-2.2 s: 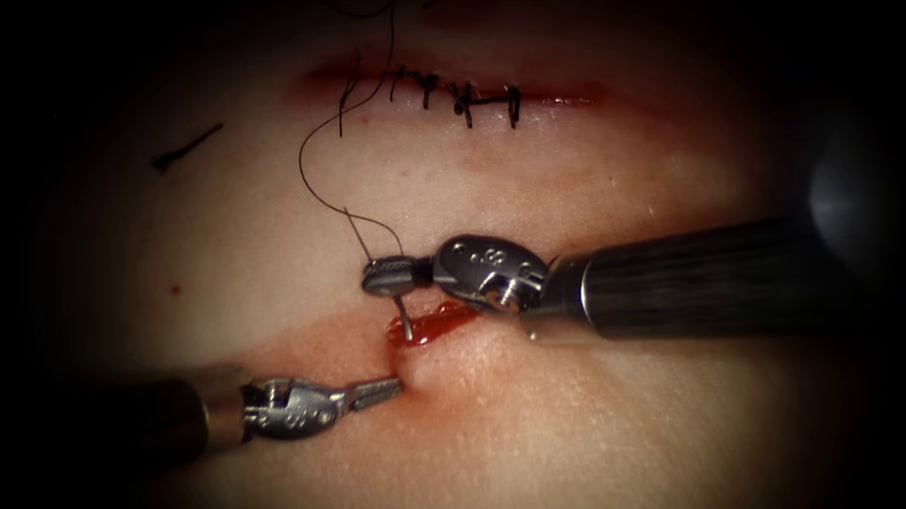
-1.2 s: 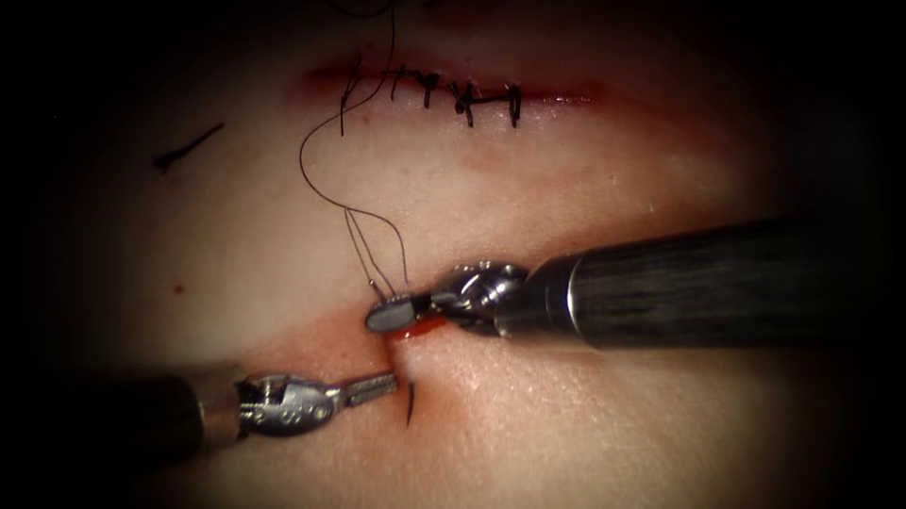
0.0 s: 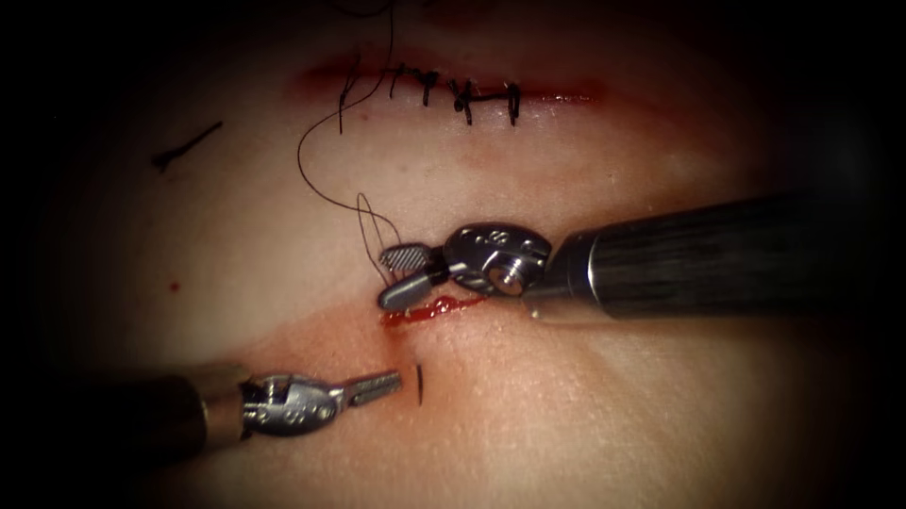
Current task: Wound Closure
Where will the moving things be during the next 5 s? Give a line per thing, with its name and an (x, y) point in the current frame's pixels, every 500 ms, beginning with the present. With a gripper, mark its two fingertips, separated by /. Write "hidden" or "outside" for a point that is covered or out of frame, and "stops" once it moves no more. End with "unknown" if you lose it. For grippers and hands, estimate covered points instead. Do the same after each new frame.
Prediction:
curved metal suture needle: (412, 344) (409, 336) (416, 356) (418, 364) (415, 348) (416, 346) (417, 355) (418, 380) (407, 372) (386, 300) (377, 264)
black suture thread: (348, 170) (347, 168) (348, 174) (350, 178) (357, 189) (355, 195) (353, 199) (353, 195) (353, 189) (355, 194) (358, 198)
left gripper: (398, 375)/(401, 386) (398, 375)/(401, 386) (398, 376)/(401, 387) (397, 373)/(402, 394) (392, 350)/(408, 420) (415, 347)/(428, 414) (434, 366)/(441, 404) (441, 401)/(446, 421) (433, 398)/(438, 419) (413, 331)/(419, 352) (403, 297)/(411, 320)
right gripper: (382, 257)/(379, 303) (374, 264)/(372, 277) (388, 288)/(386, 300) (399, 292)/(397, 309) (463, 242)/(459, 277) (479, 238)/(474, 277) (480, 249)/(474, 288) (481, 258)/(475, 298) stops

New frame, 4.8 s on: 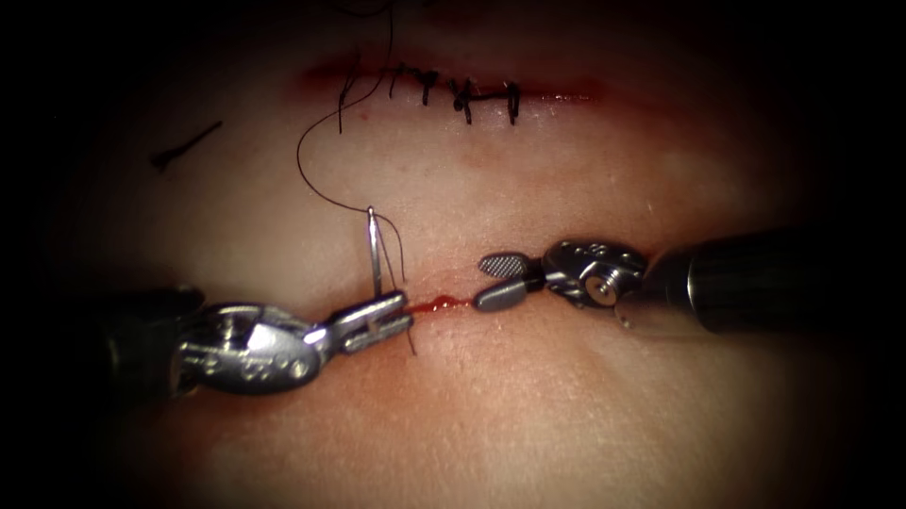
curved metal suture needle: (377, 266) (371, 259) (345, 236) (331, 234) (322, 280) (288, 290) (248, 287) (208, 286) (166, 286) (138, 282) (169, 266)
black suture thread: (358, 198) (358, 198) (358, 198) (356, 199) (370, 238) (368, 254) (362, 262) (353, 269) (336, 271) (328, 273) (352, 275)
left gripper: (403, 298)/(411, 321) (398, 291)/(406, 315) (372, 269)/(381, 293) (355, 266)/(365, 290) (345, 317)/(354, 338) (310, 325)/(320, 345) (270, 319)/(280, 338) (229, 314)/(239, 332) (184, 313)/(195, 332) (155, 309)/(166, 329) (188, 293)/(198, 314)
right gripper: (478, 264)/(473, 303) (470, 275)/(465, 316) (428, 330)/(425, 383) (393, 340)/(392, 357) (416, 422)/(416, 432) (459, 420)/(459, 448) (503, 392)/(504, 443) (525, 366)/(526, 434) (458, 350)/(461, 415) (415, 353)/(418, 407) (463, 435)/(464, 451)

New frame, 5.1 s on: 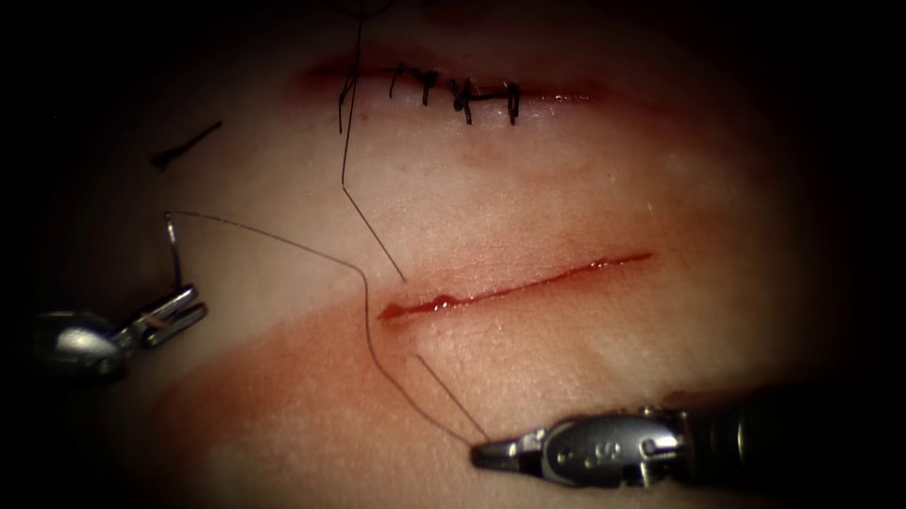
curved metal suture needle: (176, 263) (222, 327) (160, 329) (169, 333) stops
black suture thread: (357, 276) (408, 342) (379, 328) (382, 329) (382, 329) (382, 329) (389, 331) (435, 347) (467, 353) (459, 353) (455, 353)
left gripper: (194, 290)/(204, 311) (242, 353)/(252, 372) (177, 353)/(187, 372) (189, 359)/(197, 378) stops
right gripper: (473, 451)/(473, 460) outside (688, 424)/(689, 495) (546, 282)/(545, 345) (464, 286)/(465, 348) (418, 312)/(422, 373) (439, 355)/(440, 374) (632, 412)/(632, 421) (764, 451)/(764, 460) outside (691, 235)/(685, 304)

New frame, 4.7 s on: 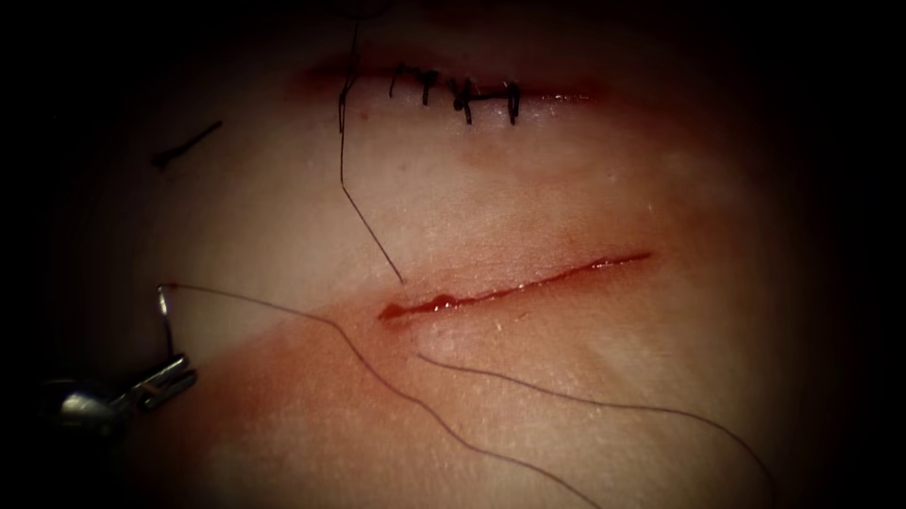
black suture thread: (456, 353) (454, 353) (452, 353) (435, 353) (428, 353) (433, 353) (463, 353) (475, 355) stops
right gripper: outside (691, 235)/(685, 304) (476, 281)/(477, 348) (451, 312)/(457, 375) (432, 338)/(437, 378) (468, 362)/(469, 372) (714, 386)/(715, 395) (791, 350)/(790, 384) (760, 293)/(758, 359) (743, 310)/(757, 372) (727, 326)/(756, 384)

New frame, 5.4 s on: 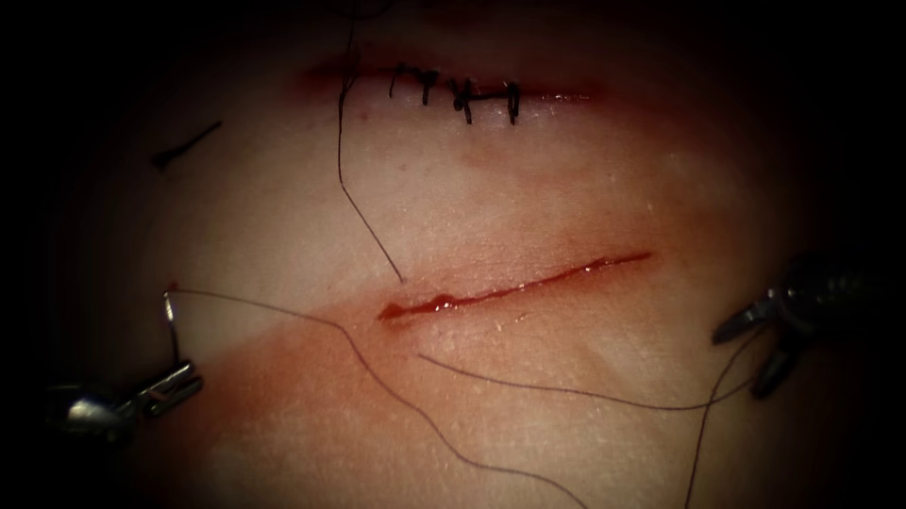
black suture thread: (484, 356) (486, 356) (487, 356) (488, 356) (485, 358) (476, 361) (465, 364) (471, 367) (490, 365) (503, 360) (516, 353)
right gripper: (713, 339)/(755, 394) (678, 230)/(714, 290) (613, 164)/(642, 229) (485, 257)/(507, 320) (426, 314)/(447, 371) (410, 331)/(431, 384) (399, 351)/(412, 387) (444, 386)/(449, 395) (575, 408)/(580, 417) (692, 407)/(698, 416) (733, 380)/(740, 389)

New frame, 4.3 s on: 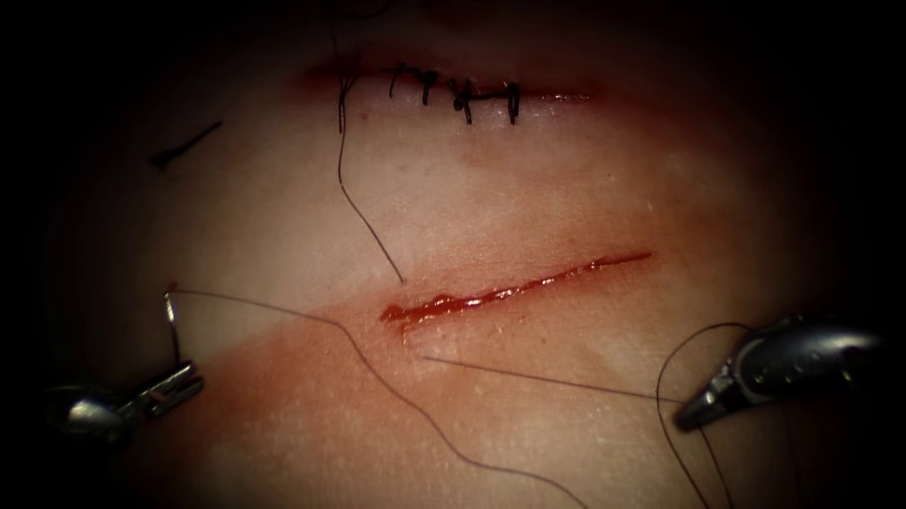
black suture thread: (498, 362) (511, 356) (524, 350) (537, 344) (533, 327) (529, 316) (521, 328) (512, 333) (505, 336) (503, 343) (505, 353)
right gripper: (675, 418)/(681, 427) (717, 391)/(723, 400) (758, 363)/(765, 372) (800, 335)/(807, 345) (759, 277)/(793, 319) (712, 188)/(762, 255) (626, 49)/(658, 114) (496, 211)/(530, 273) (418, 311)/(451, 370) (426, 331)/(454, 383) (446, 370)/(462, 400)

